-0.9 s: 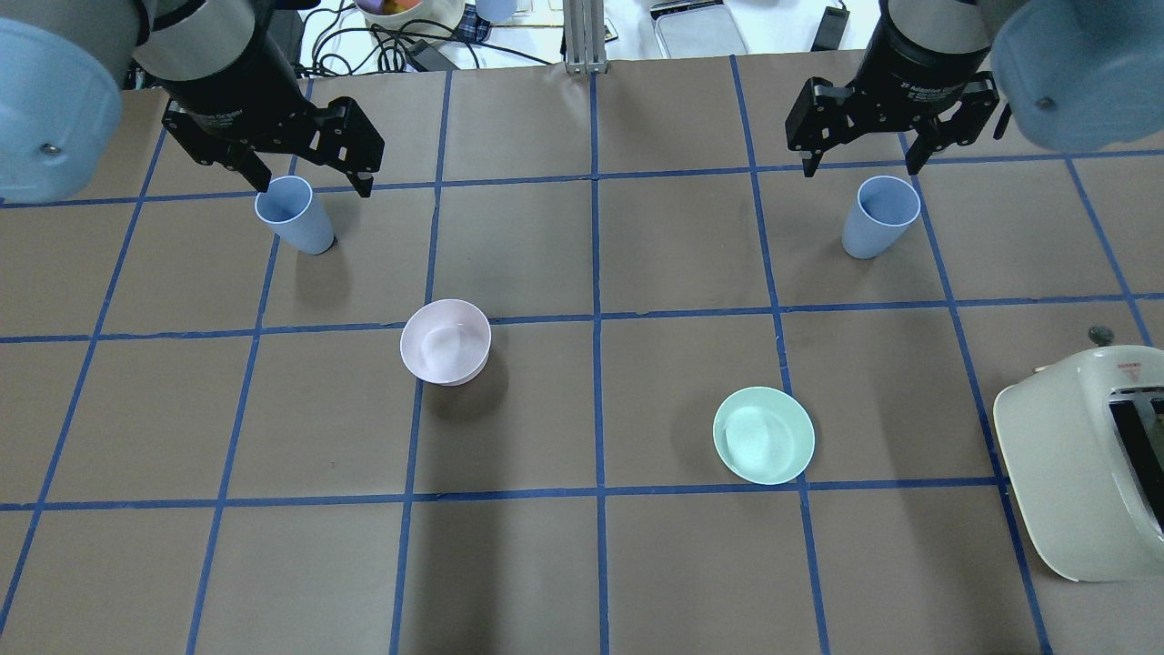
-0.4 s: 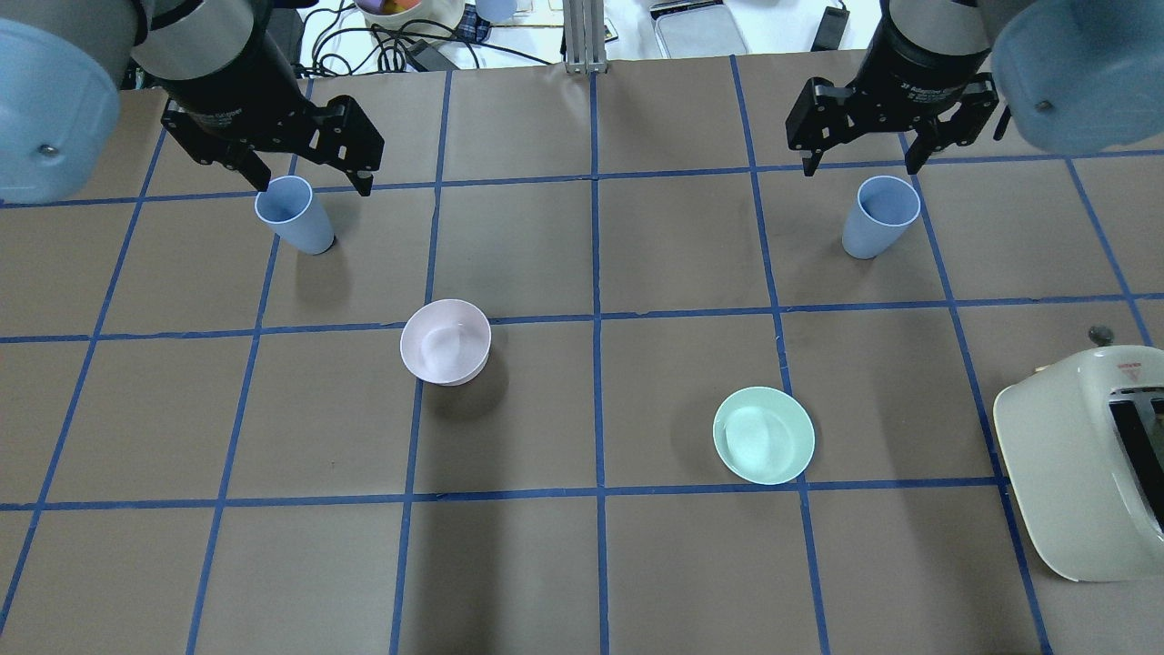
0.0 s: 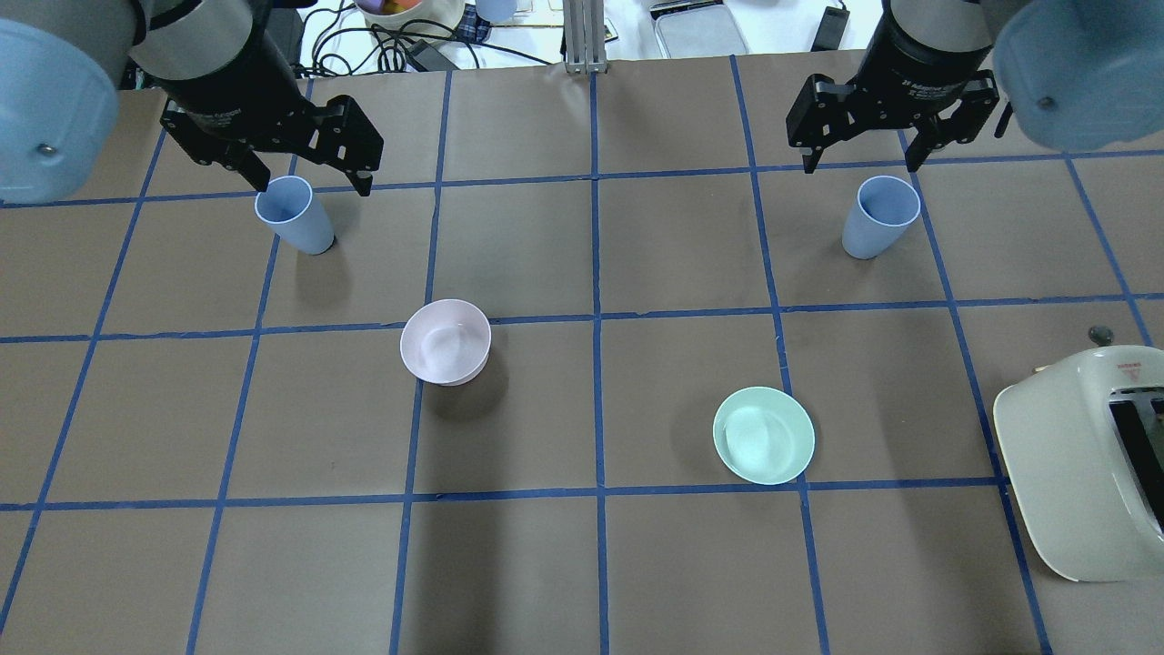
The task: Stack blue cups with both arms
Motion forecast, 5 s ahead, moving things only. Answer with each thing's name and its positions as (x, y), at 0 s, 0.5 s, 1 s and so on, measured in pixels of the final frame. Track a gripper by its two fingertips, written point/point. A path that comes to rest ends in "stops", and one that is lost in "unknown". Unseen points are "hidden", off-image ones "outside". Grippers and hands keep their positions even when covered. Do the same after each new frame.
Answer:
blue cup: (295, 215) (295, 215) (295, 215) (295, 215) (295, 215) (298, 217) (308, 206) (455, 211) (562, 308) (593, 345) (613, 368)
robot's left gripper: (270, 184)/(363, 187) (270, 184)/(363, 187) (267, 175)/(358, 176) (268, 159)/(342, 155) (276, 194)/(335, 188) (310, 215)/(330, 213) (352, 186)/(355, 186) (534, 219)/(537, 220) (601, 322)/(605, 322) (629, 357)/(632, 357) (612, 356)/(652, 357)
robot's right gripper: (810, 165)/(904, 164) (812, 165)/(906, 164) (810, 167)/(904, 166) (836, 139)/(929, 140) (874, 119)/(963, 119) (911, 138)/(988, 135) (912, 154)/(985, 151) (893, 166)/(960, 166) (881, 186)/(946, 186) (880, 199)/(933, 198) (899, 200)/(912, 199)

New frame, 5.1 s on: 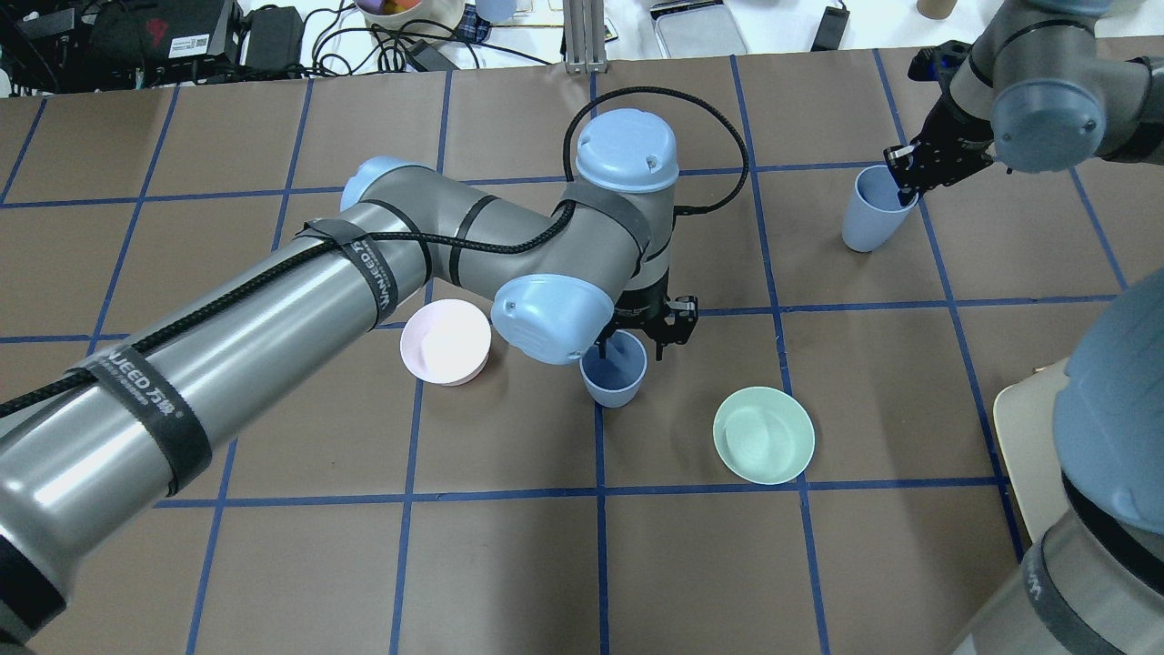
blue cup: (878, 207) (874, 197) (802, 202) (662, 252) (612, 291) (613, 310) (615, 324) (614, 333) (614, 342) stops
robot's left gripper: (606, 347)/(653, 347) (486, 222)/(569, 213) (307, 166)/(400, 152) (264, 182)/(359, 171) stops
robot's right gripper: (902, 198)/(911, 198) (905, 187)/(909, 186) (806, 198)/(810, 198) (690, 247)/(694, 247) (643, 284)/(648, 285) (649, 310)/(653, 311) (648, 318)/(652, 318) (648, 330)/(653, 331) (627, 330)/(668, 338) (642, 259)/(713, 268) (802, 165)/(885, 163)

